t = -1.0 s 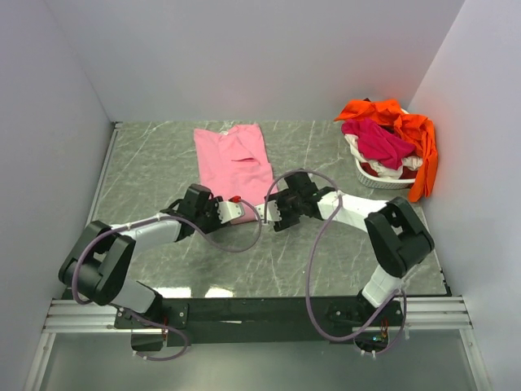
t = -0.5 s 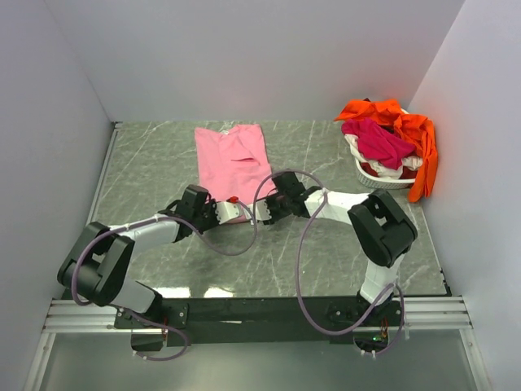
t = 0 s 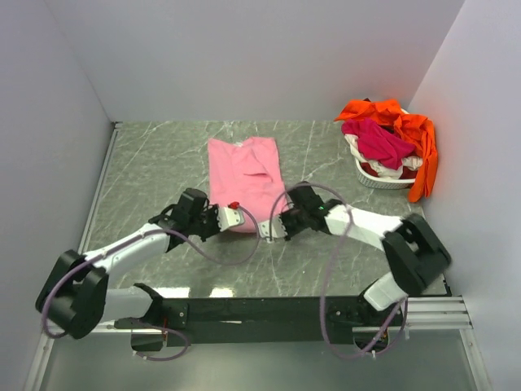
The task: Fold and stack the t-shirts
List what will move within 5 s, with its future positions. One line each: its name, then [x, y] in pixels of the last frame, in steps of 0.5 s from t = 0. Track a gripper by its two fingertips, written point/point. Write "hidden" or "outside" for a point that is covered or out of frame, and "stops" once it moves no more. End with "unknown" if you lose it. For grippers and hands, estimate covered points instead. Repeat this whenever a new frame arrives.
pink t-shirt: [246, 185] [266, 217] [266, 199] [264, 191] [262, 182] [262, 179] [261, 179] [260, 179] [251, 175] [182, 154] [159, 151]
robot's left gripper: [223, 227]/[223, 227] [240, 261]/[240, 261] [236, 186]/[236, 186] [233, 170]/[233, 170] [230, 162]/[232, 163] [193, 129]/[216, 131] [213, 179]/[229, 174] [223, 177]/[233, 173] [223, 172]/[223, 172] [150, 158]/[150, 158] [126, 154]/[126, 154]
robot's right gripper: [281, 224]/[281, 224] [304, 258]/[304, 258] [296, 185]/[296, 185] [289, 167]/[289, 167] [286, 158]/[288, 156] [288, 146]/[300, 139] [297, 191]/[305, 181] [306, 190]/[313, 181] [306, 191]/[313, 183] stops

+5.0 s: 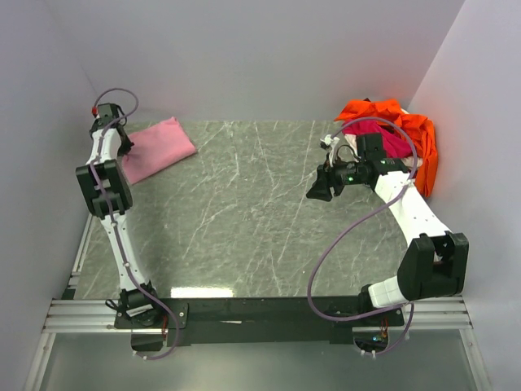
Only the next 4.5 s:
robot's left gripper: [124, 154]/[124, 154] [114, 130]/[132, 123] [167, 132]/[183, 131] [184, 143]/[194, 143] [187, 155]/[188, 155] [178, 170]/[180, 170] [145, 143]/[154, 140] [164, 168]/[166, 166] [147, 147]/[166, 140] [143, 172]/[167, 167]
robot's right gripper: [307, 195]/[312, 187] [303, 198]/[309, 189] [304, 197]/[310, 189] [304, 198]/[310, 189] [304, 199]/[310, 190] [305, 199]/[310, 190] [305, 199]/[310, 190] [305, 199]/[310, 190] [307, 198]/[312, 189] [344, 168]/[368, 158]

